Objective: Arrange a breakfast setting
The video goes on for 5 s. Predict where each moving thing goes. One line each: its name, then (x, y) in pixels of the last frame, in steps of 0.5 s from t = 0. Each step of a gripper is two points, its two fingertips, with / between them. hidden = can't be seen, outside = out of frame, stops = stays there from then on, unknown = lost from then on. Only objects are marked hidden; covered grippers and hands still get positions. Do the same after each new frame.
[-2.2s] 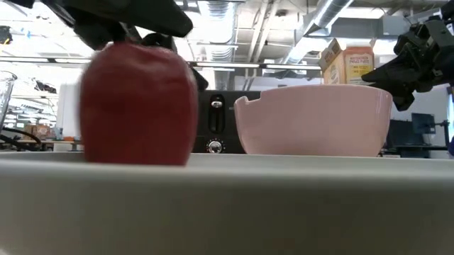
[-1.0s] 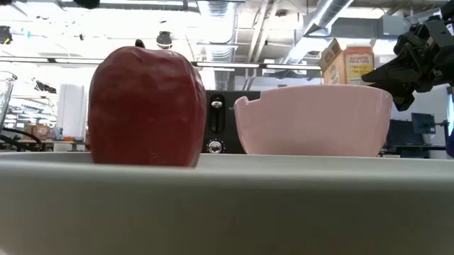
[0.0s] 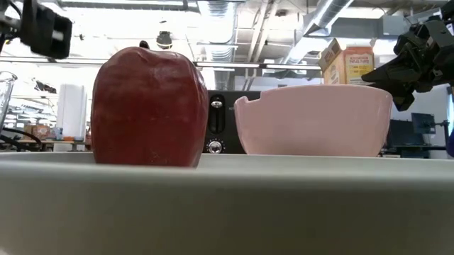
robot's left gripper: outside (46, 54)/outside (48, 63)/outside (48, 23)/outside stops
robot's right gripper: (362, 80)/(358, 93) (362, 80)/(358, 93) (362, 80)/(358, 93) (362, 80)/(358, 93) (359, 57)/(355, 75) outside/(365, 10) outside (362, 7)/(367, 27) (371, 56)/(386, 67) (366, 60)/(394, 72) (356, 66)/(395, 77)

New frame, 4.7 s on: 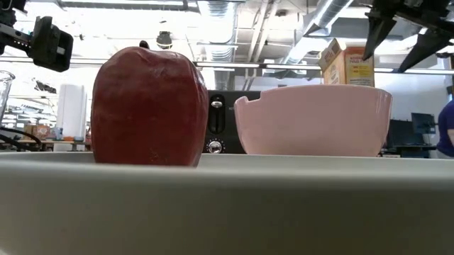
yellow Panda Puffs cereal box: (349, 105) (349, 105) (349, 105) (349, 105) (349, 105) (349, 105) (349, 105) (352, 105) (358, 105) (365, 101) (370, 91)
robot's right gripper: (362, 60)/(398, 74) (351, 76)/(390, 83) (351, 90)/(389, 97) (348, 109)/(387, 115) (339, 121)/(375, 127) (331, 119)/(364, 123) (333, 118)/(365, 120) (339, 122)/(361, 123) (344, 123)/(360, 123) (354, 116)/(369, 115) (360, 102)/(374, 99)

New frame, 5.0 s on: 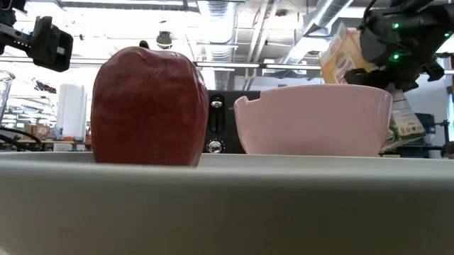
yellow Panda Puffs cereal box: (370, 91) (367, 72) (364, 56) (363, 51) (363, 44) (361, 35) (361, 28) (360, 21) (360, 14) (360, 9) (360, 8)
robot's right gripper: (360, 102)/(374, 99) (364, 85)/(375, 81) (368, 66)/(371, 60) (386, 63)/(379, 57) (389, 57)/(376, 50) (379, 50)/(364, 41) (373, 42)/(357, 33) (371, 36)/(356, 25) (366, 31)/(352, 19) (363, 28)/(350, 15) (362, 27)/(349, 14)

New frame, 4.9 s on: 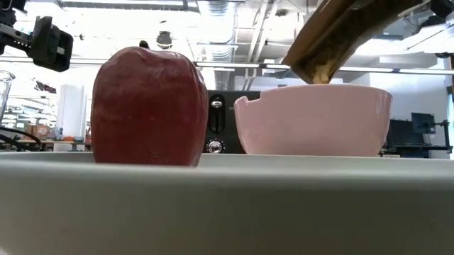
yellow Panda Puffs cereal box: (360, 8) (361, 9) (360, 9) (357, 17) (358, 30) (365, 41) (362, 21) (355, 16) (359, 35) (364, 54) (370, 89)
robot's right gripper: (362, 27)/(350, 14) (361, 25)/(349, 12) (362, 26)/(350, 14) (372, 35)/(359, 23) (388, 48)/(373, 39) (395, 46)/(382, 41) (371, 32)/(372, 31) (354, 25)/(362, 23) (352, 50)/(364, 51) (353, 80)/(365, 81) (359, 110)/(371, 112)

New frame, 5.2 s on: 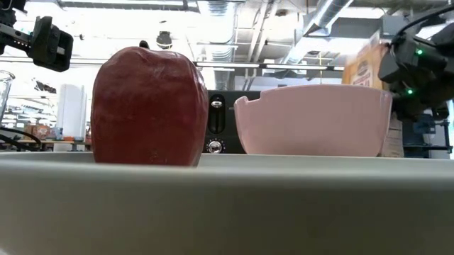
yellow Panda Puffs cereal box: (372, 103) (368, 104) (363, 105) (360, 105) stops
robot's right gripper: (360, 115)/(373, 117) (352, 117)/(372, 119) (345, 114)/(374, 120) (344, 107)/(371, 112) (350, 90)/(373, 97) (357, 69)/(376, 83) (366, 56)/(379, 85) (370, 21)/(376, 64) (340, 4)/(346, 49) outside/(316, 30) outside/(284, 11)

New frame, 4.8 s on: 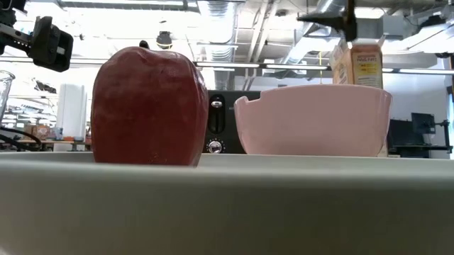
robot's right gripper: outside/(298, 20) outside/(274, 25) (255, 3)/(269, 40) (253, 5)/(270, 36) (257, 32)/(277, 53) (258, 21)/(278, 39) (237, 32)/(259, 48) (229, 57)/(253, 65) (238, 73)/(263, 82) (236, 86)/(257, 94) (241, 91)/(263, 98)

